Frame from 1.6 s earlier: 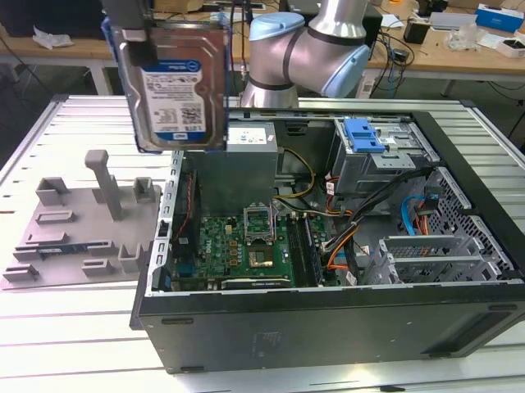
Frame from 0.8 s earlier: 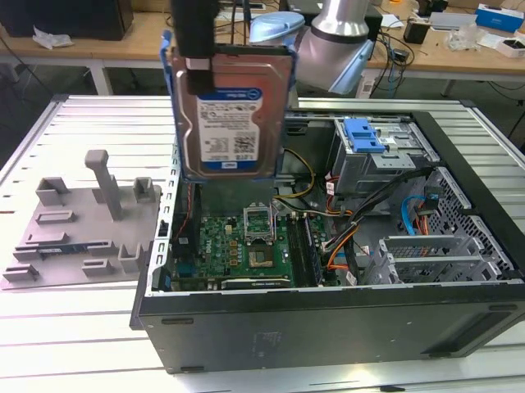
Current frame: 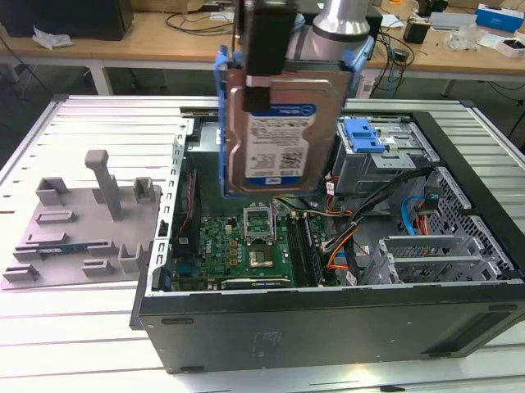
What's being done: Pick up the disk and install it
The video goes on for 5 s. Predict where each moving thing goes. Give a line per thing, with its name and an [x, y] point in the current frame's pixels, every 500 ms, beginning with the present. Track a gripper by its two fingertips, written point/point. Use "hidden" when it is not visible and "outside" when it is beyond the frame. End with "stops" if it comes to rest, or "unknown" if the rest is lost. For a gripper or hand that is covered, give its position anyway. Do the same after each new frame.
hard disk in blue caddy: [281, 132] [299, 135] [317, 139] [336, 143] [350, 146] [350, 146] [351, 147] [352, 147] [353, 147] [354, 148] [355, 151]
gripper: [248, 89]/[251, 106] [291, 98]/[297, 115] [323, 104]/[331, 122] [324, 104]/[332, 122] [324, 104]/[332, 122] [324, 104]/[332, 122] [324, 104]/[332, 122] [324, 106]/[331, 124] [327, 104]/[333, 122] [328, 107]/[333, 126] [328, 108]/[333, 127]

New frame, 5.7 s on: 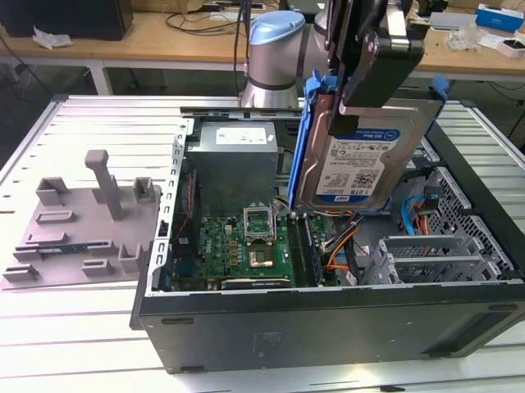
hard disk in blue caddy: [360, 154] [376, 160] [398, 165] [424, 170] [449, 172] [464, 174] [471, 175] [474, 177] [475, 178] stops
gripper: [332, 111]/[338, 129] [345, 116]/[351, 136] [375, 125]/[383, 145] [405, 129]/[415, 150] [431, 132]/[443, 153] [449, 136]/[462, 156] [454, 139]/[468, 159] [459, 140]/[474, 161] stops

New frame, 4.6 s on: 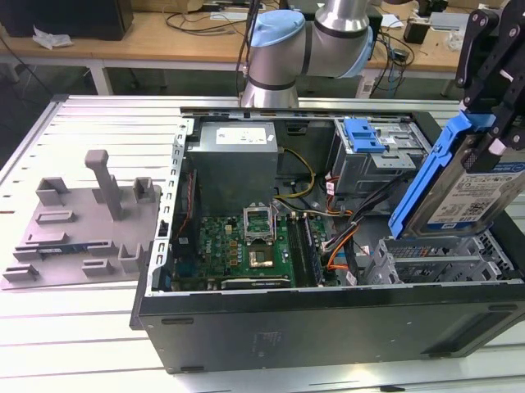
hard disk in blue caddy: [477, 180] [478, 180] [478, 181] [477, 183] [475, 186] [474, 188] [473, 189] [473, 191] [473, 192] stops
gripper: [458, 144]/[474, 164] [460, 144]/[475, 164] [459, 145]/[474, 165] [458, 147]/[473, 168] [456, 150]/[471, 170] [455, 152]/[469, 172] [455, 153]/[469, 174] [455, 155]/[468, 176] [455, 157]/[468, 177] stops

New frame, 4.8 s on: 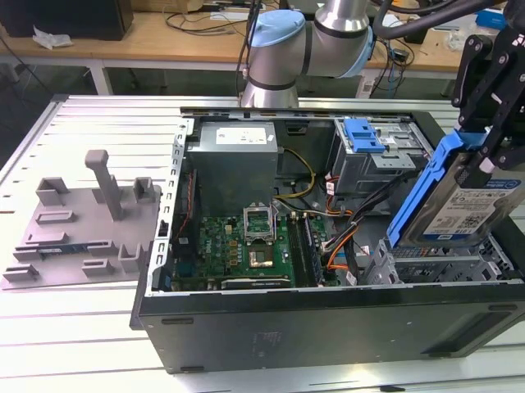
hard disk in blue caddy: [472, 195] [470, 197] [469, 200] [467, 203] [465, 206] [466, 205] [468, 202] [469, 200] [471, 198] [473, 195] [476, 193]
gripper: [453, 160]/[466, 180] [453, 162]/[465, 182] [452, 165]/[464, 185] [450, 168]/[463, 188] [448, 172]/[460, 193] [444, 179]/[455, 199] [441, 182]/[453, 203] [442, 181]/[453, 202] [454, 163]/[466, 184] [456, 160]/[469, 180] [460, 159]/[473, 180]

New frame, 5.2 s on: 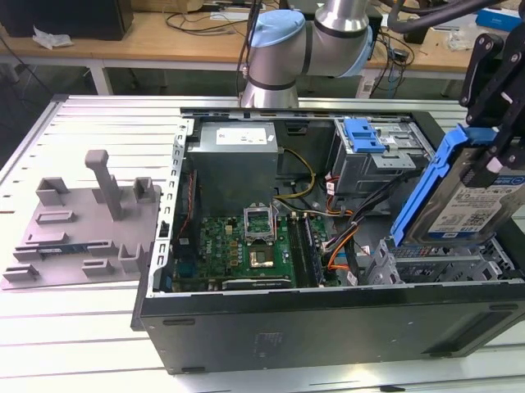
hard disk in blue caddy: [477, 192] [476, 192] [476, 192] [475, 192] [475, 192] [475, 193] [474, 194] [474, 195] [473, 197] [473, 198] [471, 201]
gripper: [459, 159]/[472, 180] [456, 159]/[470, 180] [456, 159]/[470, 180] [457, 160]/[472, 180] [457, 160]/[471, 181] [457, 161]/[471, 181] [457, 162]/[470, 183] [457, 163]/[470, 184] [456, 165]/[469, 185] [455, 167]/[468, 188] [454, 169]/[467, 190]

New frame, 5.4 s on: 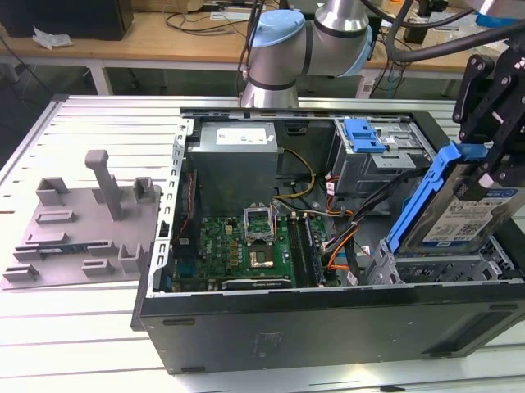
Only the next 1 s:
hard disk in blue caddy: [469, 203] [465, 211] [460, 219]
gripper: [452, 173]/[465, 194] [448, 180]/[460, 200] [442, 190]/[454, 211]

